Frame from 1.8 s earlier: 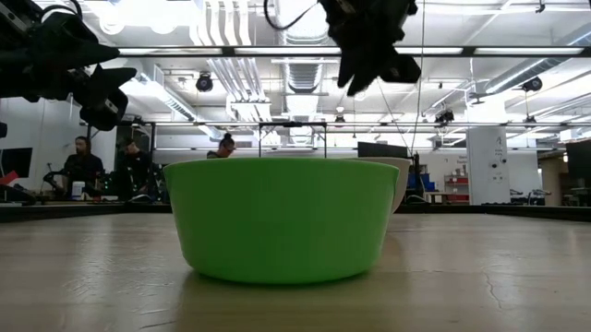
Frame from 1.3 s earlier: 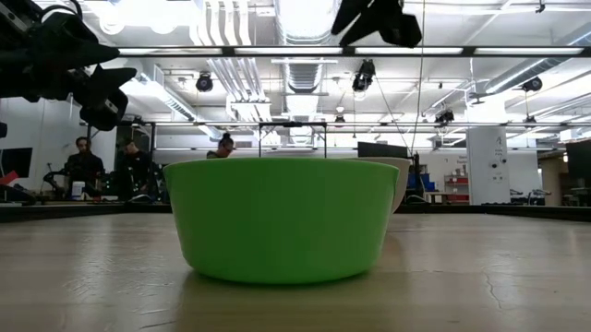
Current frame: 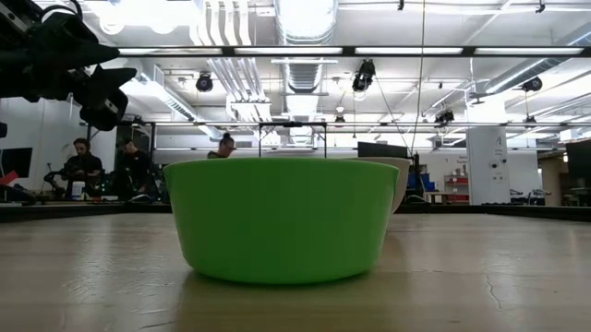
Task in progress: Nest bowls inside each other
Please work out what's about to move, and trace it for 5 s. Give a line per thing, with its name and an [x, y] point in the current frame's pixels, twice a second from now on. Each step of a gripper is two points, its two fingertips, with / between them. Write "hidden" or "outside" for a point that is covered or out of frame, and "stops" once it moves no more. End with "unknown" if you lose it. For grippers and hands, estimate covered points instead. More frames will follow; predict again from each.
robot's right gripper: outside outside outside outside outside outside outside/[401, 1] [388, 21]/[402, 47] [386, 59]/[406, 91] [385, 90]/[411, 124] [369, 133]/[399, 163]

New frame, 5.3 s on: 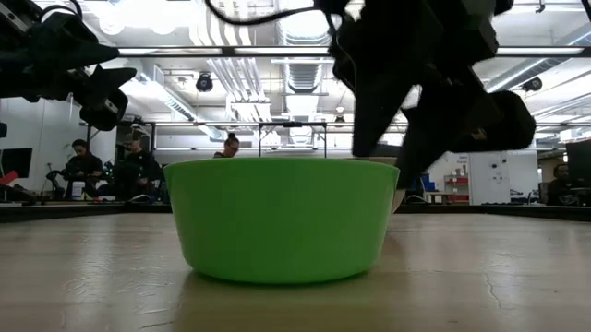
green plastic bowl: [282, 219] [282, 219] [288, 224] [290, 191] [293, 158] [285, 138] [286, 114] [313, 73] [345, 39] [372, 15] [377, 14]
robot's right gripper: [368, 156]/[400, 184] [365, 189]/[394, 212] [372, 198]/[379, 203] [376, 206]/[376, 207] [370, 199]/[370, 199] [362, 189]/[362, 189] [360, 173]/[360, 173] [368, 118]/[368, 118] [380, 76]/[380, 76] [395, 51]/[395, 51] [396, 36]/[396, 36]

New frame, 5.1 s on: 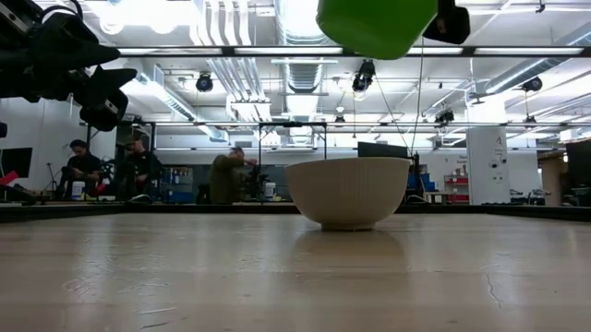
green plastic bowl: [377, 15] [342, 38] [339, 66] [345, 98] [349, 115] [348, 131] [350, 154] [352, 170] [350, 174] [348, 177] [346, 180]
robot's right gripper: [393, 39]/[393, 39] [363, 56]/[363, 56] [362, 81]/[363, 81] [371, 113]/[371, 113] [376, 127]/[376, 127] [376, 136]/[376, 136] [378, 161]/[378, 161] [382, 170]/[382, 170] [380, 175]/[380, 175] [375, 172]/[383, 177] [366, 160]/[375, 165]

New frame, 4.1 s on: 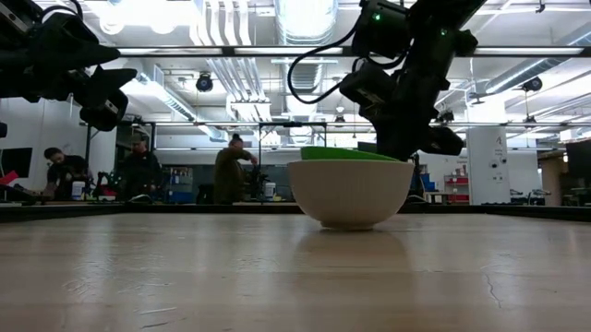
robot's right gripper: [379, 175]/[380, 175] [374, 172]/[383, 177] [366, 157]/[375, 163] [366, 155]/[375, 160] [359, 142]/[371, 150] [349, 112]/[360, 120] [347, 72]/[357, 82] [361, 32]/[369, 44] outside/[386, 9] outside outside/[438, 2]

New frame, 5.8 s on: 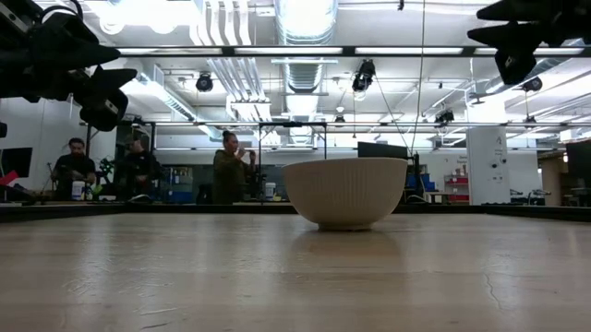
robot's left gripper: [132, 51]/[116, 32] [132, 51]/[116, 32] [132, 51]/[116, 32] [132, 51]/[116, 32] [132, 51]/[116, 32] [132, 51]/[116, 32] [132, 51]/[116, 32] [124, 40]/[108, 21] [110, 2]/outside [111, 10]/outside outside
robot's right gripper: [477, 15]/[469, 32] [484, 28]/[475, 45] [486, 40]/[475, 56] stops

